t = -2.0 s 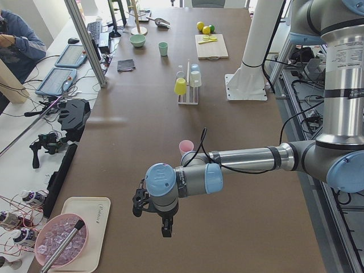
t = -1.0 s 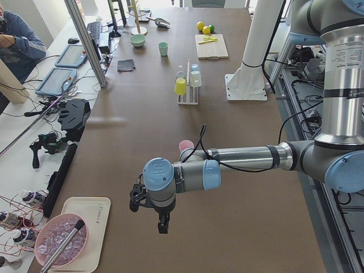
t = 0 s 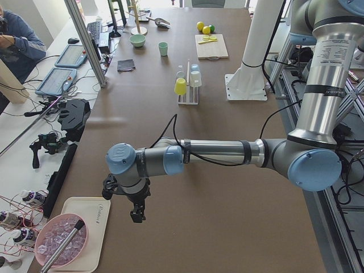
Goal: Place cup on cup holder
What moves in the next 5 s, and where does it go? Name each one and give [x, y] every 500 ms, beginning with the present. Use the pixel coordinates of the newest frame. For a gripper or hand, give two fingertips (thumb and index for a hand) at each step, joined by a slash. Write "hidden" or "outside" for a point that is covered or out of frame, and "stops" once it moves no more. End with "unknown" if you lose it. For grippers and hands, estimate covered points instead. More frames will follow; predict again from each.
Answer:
robot's left gripper: [144, 219]/[149, 196] [125, 197]/[133, 177] [127, 171]/[137, 156] [137, 158]/[146, 146] [141, 153]/[151, 142] [148, 149]/[159, 139] [156, 147]/[167, 137] [164, 146]/[175, 137] [171, 147]/[181, 137] [176, 150]/[186, 140] [178, 152]/[188, 141]
robot's right gripper: [171, 6]/[172, 1] [171, 6]/[172, 2] [171, 6]/[172, 1] [169, 8]/[170, 3] [162, 16]/[162, 11] [160, 25]/[159, 20] [160, 34]/[158, 29] [153, 42]/[152, 36] [148, 47]/[147, 41] [150, 48]/[148, 42] [150, 49]/[149, 43]

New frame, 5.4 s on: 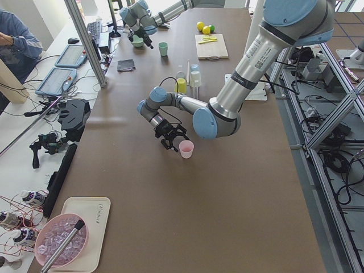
pink cup: [187, 149] [188, 149] [188, 150] [189, 150] [187, 148] [183, 144] [177, 140] [164, 135] [160, 116] [158, 93] [168, 81]
green cup: [163, 49] [163, 49] [163, 49] [163, 49] [163, 47] [162, 45] [161, 42] [154, 37] [152, 35] [151, 34] [153, 37]
person's hand: [2, 34]/[0, 36] [2, 33]/[0, 36] [2, 33]/[0, 36] [2, 33]/[0, 36] [2, 33]/[0, 36] [2, 32]/[0, 35] [2, 32]/[0, 35] [2, 36]/[0, 40] [6, 50]/[5, 54] [13, 66]/[12, 73] [14, 69]/[14, 77]
robot's left gripper: [180, 152]/[190, 142] [184, 153]/[193, 142] [186, 156]/[196, 145] [188, 158]/[198, 147] [188, 158]/[197, 148] [187, 156]/[195, 147] [176, 147]/[185, 140] [157, 141]/[168, 135] [146, 129]/[157, 126] [147, 100]/[158, 100] [166, 80]/[176, 80]
robot's right gripper: [152, 50]/[151, 44] [155, 51]/[153, 45] [157, 52]/[156, 47] [160, 55]/[159, 49] [162, 56]/[161, 50] [164, 55]/[162, 50] [161, 49]/[160, 44] [153, 43]/[152, 39] [147, 37]/[145, 33] [148, 39]/[145, 35] [145, 40]/[141, 37]

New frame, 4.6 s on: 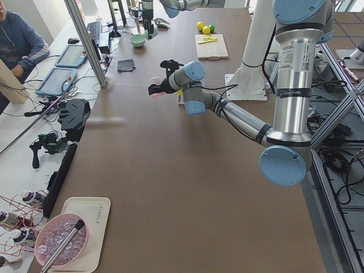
pink cup: [158, 88] [171, 79] [184, 71] [191, 67] [192, 68] [192, 69] [193, 71] [194, 73] [195, 75] [195, 80] [196, 85]
green cup: [151, 34] [154, 38] [157, 42] [162, 47] [169, 52] [175, 56] [176, 59] [178, 62] stops
robot's left gripper: [149, 94]/[160, 94] [170, 78]/[181, 78] [183, 73]/[194, 72] [181, 72]/[192, 70] [182, 72]/[192, 70] [186, 74]/[196, 71] [188, 75]/[198, 72] stops
robot's right gripper: [148, 40]/[145, 36] [144, 39]/[140, 37] [151, 43]/[145, 42] [165, 51]/[158, 50] [173, 53]/[165, 53] [172, 59]/[165, 58] [171, 64]/[164, 63] [175, 65]/[167, 64] [177, 65]/[169, 64] stops

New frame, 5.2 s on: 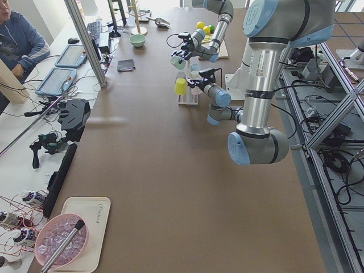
person's hand: [14, 69]/[14, 77] [14, 69]/[14, 77] [14, 69]/[14, 77] [11, 65]/[10, 71] [7, 60]/[5, 64] [4, 54]/[0, 57] [3, 44]/[0, 47] [3, 36]/[1, 39] stops
robot's left gripper: [188, 77]/[200, 73] [177, 75]/[189, 71] [149, 96]/[159, 91] [137, 130]/[144, 120] [139, 154]/[141, 137] [142, 178]/[139, 160] [155, 197]/[155, 177] [159, 199]/[161, 178] [160, 197]/[162, 176] [161, 199]/[163, 179] [163, 201]/[164, 180]
robot's right gripper: [177, 63]/[169, 62] [177, 60]/[167, 59] [169, 52]/[159, 50] [153, 42]/[146, 37] [144, 37]/[141, 30] [150, 32]/[151, 25] [161, 19]/[163, 13] [174, 13]/[173, 7] [179, 11]/[177, 7] [179, 9]/[178, 5] [178, 7]/[177, 2]

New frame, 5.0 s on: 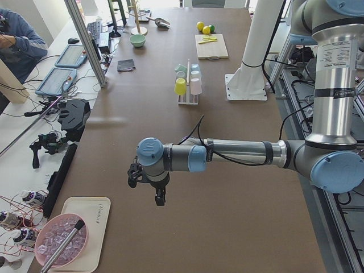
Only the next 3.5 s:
robot's left gripper: [163, 201]/[164, 181] [163, 202]/[164, 181] [162, 202]/[164, 182] [162, 202]/[163, 182] [162, 203]/[163, 183] [162, 205]/[163, 184] [162, 205]/[163, 185] [164, 210]/[164, 189]

